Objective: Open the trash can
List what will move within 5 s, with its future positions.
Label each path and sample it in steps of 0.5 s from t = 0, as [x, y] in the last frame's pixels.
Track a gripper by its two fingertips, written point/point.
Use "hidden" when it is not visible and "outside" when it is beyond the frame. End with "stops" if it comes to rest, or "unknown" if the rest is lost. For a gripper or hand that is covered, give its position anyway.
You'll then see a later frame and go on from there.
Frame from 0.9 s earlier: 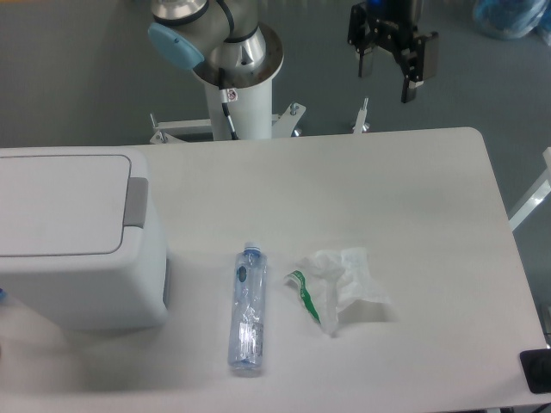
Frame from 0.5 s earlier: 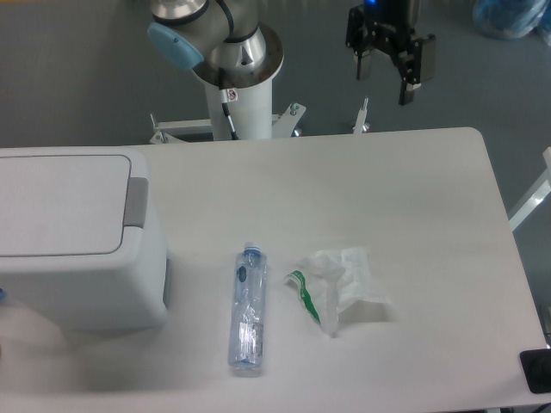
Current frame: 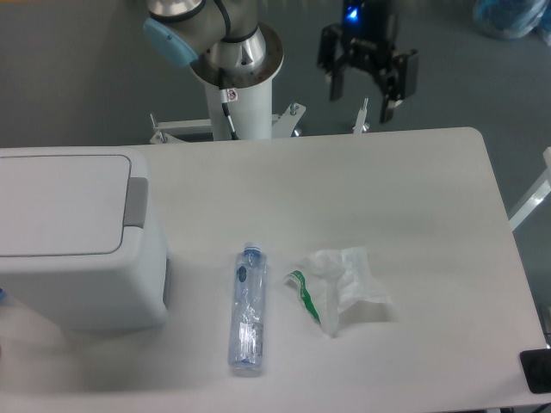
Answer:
gripper: [387, 115]/[340, 95] [319, 171]/[262, 153] [272, 217]/[207, 202] [236, 224]/[172, 207] [218, 226]/[156, 208] [212, 223]/[150, 204] [201, 216]/[140, 196] [202, 218]/[140, 199] stops

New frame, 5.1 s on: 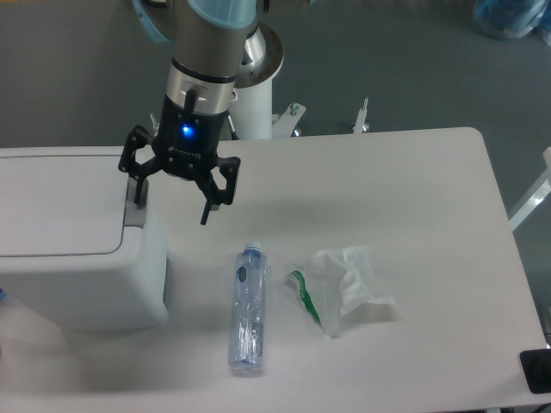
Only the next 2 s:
white trash can lid: [62, 205] [62, 205] [62, 205] [16, 156] hidden

